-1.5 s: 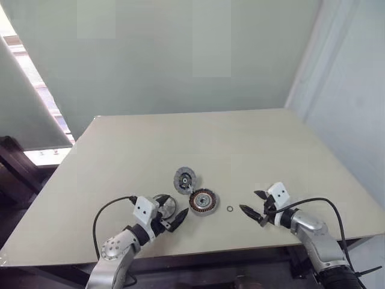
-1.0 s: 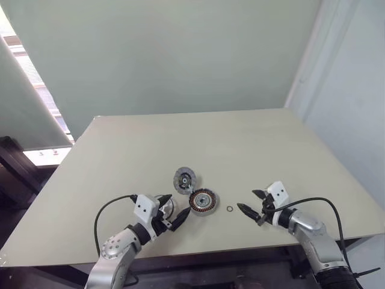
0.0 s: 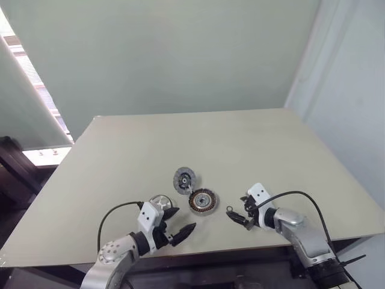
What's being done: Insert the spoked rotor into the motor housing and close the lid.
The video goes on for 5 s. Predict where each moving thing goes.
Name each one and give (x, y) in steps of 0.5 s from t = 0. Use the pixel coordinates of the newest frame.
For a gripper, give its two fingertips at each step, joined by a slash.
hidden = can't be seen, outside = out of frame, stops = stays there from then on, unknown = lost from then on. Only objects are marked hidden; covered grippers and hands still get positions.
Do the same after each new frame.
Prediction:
small metal ring washer: (230, 209) (230, 209) (229, 209) (229, 209) (219, 197) (205, 192) (202, 198) (202, 200) (202, 200) hidden hidden
left gripper: (179, 208)/(196, 223) (179, 210)/(196, 226) (180, 213)/(196, 229) (180, 215)/(196, 231) (178, 212)/(194, 228) (176, 209)/(193, 225) (173, 211)/(190, 225) stops
right gripper: (226, 212)/(240, 198) (226, 211)/(237, 201) (227, 211)/(233, 204) (227, 210)/(230, 207) (217, 198)/(220, 194) (203, 192)/(207, 189) (199, 199)/(203, 196) (200, 201)/(204, 197) (200, 202)/(203, 197) (197, 201)/(203, 193) (194, 200)/(203, 189)

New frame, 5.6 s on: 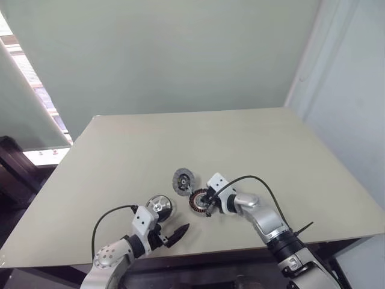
silver spoked rotor: (160, 208) (160, 208) (160, 208) (160, 208) (160, 208) (163, 205) (164, 204) (162, 203) (157, 204) (160, 208) (187, 197)
left gripper: (172, 209)/(189, 223) (171, 209)/(189, 224) (166, 214)/(184, 223) (160, 220)/(177, 223) (158, 223)/(170, 221) (165, 210)/(168, 212) (165, 204)/(169, 207) (164, 204)/(167, 207) (160, 205)/(162, 208) (162, 210)/(164, 213) (187, 200)/(189, 202)
right gripper: (201, 200)/(204, 197) (198, 202)/(201, 199) (199, 199)/(202, 197) (201, 197)/(204, 194) (202, 195)/(205, 192) (203, 197)/(206, 195) (204, 199)/(207, 197) (205, 199)/(208, 197) (209, 199)/(211, 197) (219, 200)/(221, 197) (227, 203)/(229, 200)

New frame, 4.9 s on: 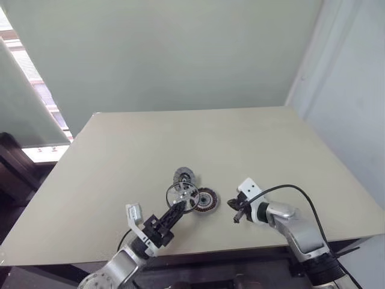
silver spoked rotor: (183, 197) (202, 194) (204, 196) (205, 197) (203, 198) (199, 196) (199, 197) (201, 197) (203, 200) stops
left gripper: (183, 201)/(185, 204) (202, 195)/(204, 198) (204, 196)/(206, 199) (205, 198)/(208, 200) (204, 198)/(206, 201) (205, 187)/(206, 196) (206, 193)/(209, 199) (211, 203)/(212, 206) (195, 211)/(200, 213) (153, 199)/(169, 201) (156, 194)/(162, 194)
right gripper: (227, 203)/(229, 200) (229, 202)/(230, 199) (230, 204)/(232, 201) (232, 202)/(233, 200) (232, 202)/(233, 200) (232, 200)/(233, 198) (231, 200)/(233, 197) (230, 199)/(232, 197) (227, 198)/(229, 196) (217, 193)/(220, 190) (205, 194)/(208, 192)

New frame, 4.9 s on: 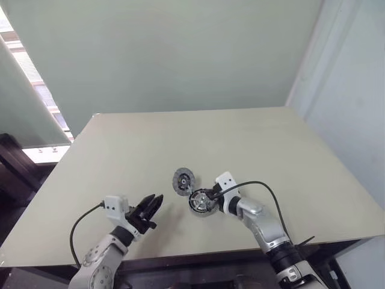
silver spoked rotor: (203, 200) (203, 200) (203, 200) (203, 200) (203, 200) (206, 200) (206, 199) (198, 209) (194, 209) (195, 205) (195, 204)
motor housing with copper coils: (203, 202) (203, 202) (203, 202) (203, 202) (203, 202) (206, 201) (206, 201) (198, 212) (195, 211) (195, 207) (196, 206)
round gray motor lid: (184, 182) (184, 182) (184, 182) (184, 182) (184, 182) (196, 175) (202, 173) (204, 182) (208, 184) (213, 183) (213, 183)
left gripper: (155, 194)/(163, 194) (158, 192)/(160, 193) (161, 195)/(163, 196) (166, 201)/(168, 202) (168, 203)/(170, 204) (169, 205)/(170, 206) (169, 205)/(170, 207) (167, 207)/(169, 208) (161, 207)/(163, 208) (151, 206)/(153, 207) (152, 205)/(154, 206)
right gripper: (205, 193)/(208, 191) (205, 197)/(208, 195) (208, 220)/(217, 207) (213, 228)/(219, 201) (213, 224)/(217, 197) (210, 217)/(214, 192) (207, 214)/(211, 190) (191, 220)/(204, 199) (184, 214)/(204, 204) (183, 204)/(206, 207) (186, 208)/(207, 205)

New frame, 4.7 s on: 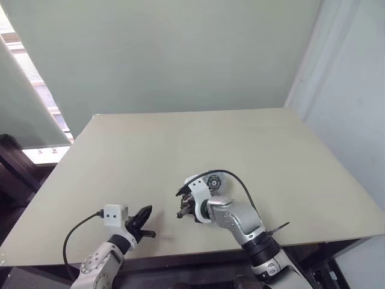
left gripper: (150, 205)/(152, 207) (154, 205)/(155, 206) (157, 204)/(159, 206) (161, 205)/(163, 207) stops
right gripper: (182, 202)/(206, 208) (188, 212)/(208, 204) (193, 221)/(209, 200) (199, 227)/(209, 197) (197, 221)/(205, 195) (196, 217)/(203, 193) (193, 216)/(202, 193) (198, 204)/(207, 183) (229, 165)/(234, 154) (225, 192)/(225, 179) (221, 199)/(223, 185)

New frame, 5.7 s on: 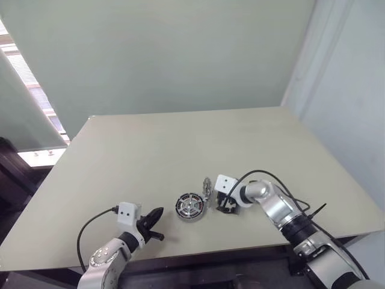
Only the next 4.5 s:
round gray motor lid: (207, 190) (201, 191) (194, 198) (189, 203) (189, 204) (189, 205) (188, 207) (188, 206) (187, 206) (190, 207)
left gripper: (162, 207)/(164, 208) (163, 206)/(165, 207) (163, 207)/(164, 208) (163, 207)/(164, 208) (162, 207)/(164, 208) (161, 207)/(162, 208) (161, 207)/(162, 208) (162, 207)/(163, 208) (163, 206)/(165, 207) (177, 202)/(179, 204)
right gripper: (216, 208)/(220, 193) (208, 197)/(214, 183) (194, 203)/(203, 185) (184, 207)/(195, 188) (181, 210)/(191, 191) (183, 211)/(192, 193) stops

